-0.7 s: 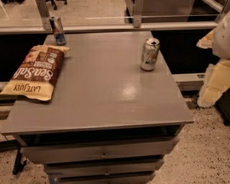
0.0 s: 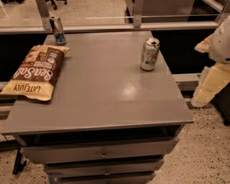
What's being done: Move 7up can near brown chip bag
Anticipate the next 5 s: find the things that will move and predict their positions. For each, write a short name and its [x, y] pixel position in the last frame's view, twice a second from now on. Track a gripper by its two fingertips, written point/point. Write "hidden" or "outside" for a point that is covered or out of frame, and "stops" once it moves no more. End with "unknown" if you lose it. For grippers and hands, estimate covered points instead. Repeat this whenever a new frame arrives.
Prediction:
silver 7up can: [150, 54] [150, 54] [150, 54] [150, 54] [150, 54] [145, 56] [140, 53] [136, 49] [132, 45] [123, 47] [102, 51]
robot gripper with yellow fingers: [195, 104]/[196, 49] [179, 94]/[187, 48] [163, 85]/[178, 47] [149, 76]/[170, 47] [141, 70]/[162, 46] [136, 61]/[149, 47] [132, 56]/[141, 44] [128, 51]/[137, 40] [124, 47]/[133, 35] [115, 49]/[124, 37] [93, 53]/[102, 40]

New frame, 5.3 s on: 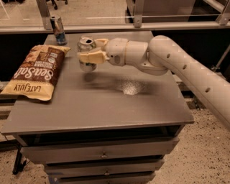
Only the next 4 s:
silver 7up can: [87, 54] [76, 59] [65, 64] [58, 68] [57, 68] stops
robot gripper with yellow fingers: [79, 56]/[87, 43] [68, 61]/[76, 47] [57, 66]/[65, 52] [49, 71]/[59, 55] [48, 73]/[61, 54] [46, 76]/[63, 53] [63, 74]/[82, 47] [88, 69]/[109, 39] [103, 67]/[124, 35]

